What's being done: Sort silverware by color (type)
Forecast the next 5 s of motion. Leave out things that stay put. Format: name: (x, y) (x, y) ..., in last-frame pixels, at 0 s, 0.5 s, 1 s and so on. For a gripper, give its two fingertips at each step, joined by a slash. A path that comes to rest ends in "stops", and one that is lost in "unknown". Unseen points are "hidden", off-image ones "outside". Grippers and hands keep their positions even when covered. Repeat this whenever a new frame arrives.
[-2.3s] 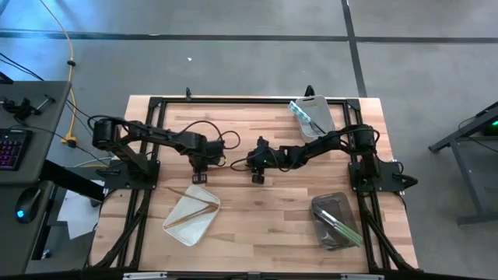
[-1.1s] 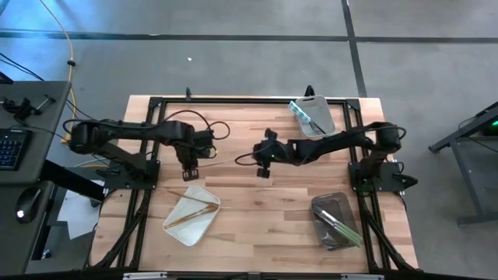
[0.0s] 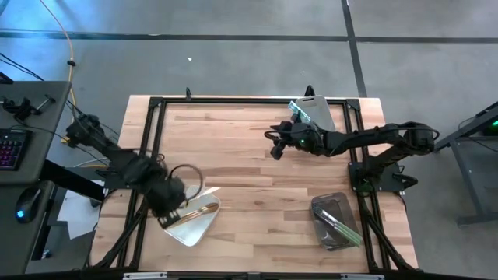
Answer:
gold knife: (191, 198) (184, 212) (191, 208) (196, 206) (207, 212) (206, 213) (205, 214) (202, 214) (197, 215) (189, 214) (179, 214)
white tray: (191, 215) (191, 215) (191, 215) (191, 215) (191, 215) (191, 215) (191, 215) (191, 215) (188, 214) (185, 213) (181, 214)
gold spoon: (194, 215) (194, 215) (194, 215) (194, 215) (194, 215) (194, 215) (194, 215) (194, 215) (189, 212) (186, 212) (183, 213)
gold fork: (193, 215) (193, 215) (193, 215) (193, 215) (193, 215) (193, 215) (193, 215) (193, 215) (189, 211) (185, 211) (182, 212)
robot's left gripper: (164, 213)/(164, 213) (153, 231)/(153, 231) (162, 222)/(162, 222) (163, 222)/(164, 224) (168, 219)/(168, 220) (199, 207)/(199, 207) (207, 202)/(209, 206) (208, 200)/(210, 204) (207, 207)/(207, 207) (198, 211)/(198, 211) (189, 209)/(189, 209)
robot's right gripper: (266, 133)/(270, 128) (266, 133)/(270, 127) (266, 133)/(269, 127) (266, 133)/(269, 127) (265, 133)/(269, 128) (259, 141)/(261, 135) stops

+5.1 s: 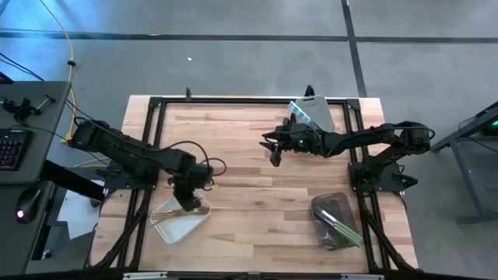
gold knife: (177, 214) (168, 215) (163, 215) (177, 214) stops
robot's left gripper: (185, 209)/(185, 209) (179, 211)/(179, 211) (178, 211)/(178, 213) (189, 207)/(189, 209) (217, 186)/(217, 186) (220, 158)/(220, 158) (214, 150)/(214, 150) (209, 147)/(209, 147) (205, 145)/(205, 145) (197, 140)/(197, 140) (196, 146)/(196, 146)
robot's right gripper: (259, 142)/(262, 136) (260, 142)/(262, 136) (260, 142)/(262, 136) (260, 143)/(262, 137) (255, 147)/(256, 143) (262, 148)/(262, 148) (289, 143)/(289, 143) (296, 142)/(296, 142) (300, 143)/(300, 143) (306, 139)/(306, 139) (312, 141)/(312, 141)

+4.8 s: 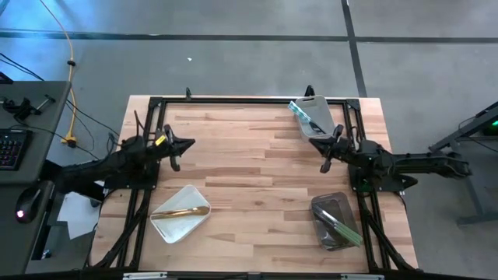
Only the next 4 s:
robot's left gripper: (195, 141)/(195, 141) (196, 149)/(196, 149) (197, 156)/(197, 156) stops
robot's right gripper: (309, 140)/(309, 140) (320, 141)/(320, 141) (317, 140)/(317, 140) (320, 131)/(320, 131) stops

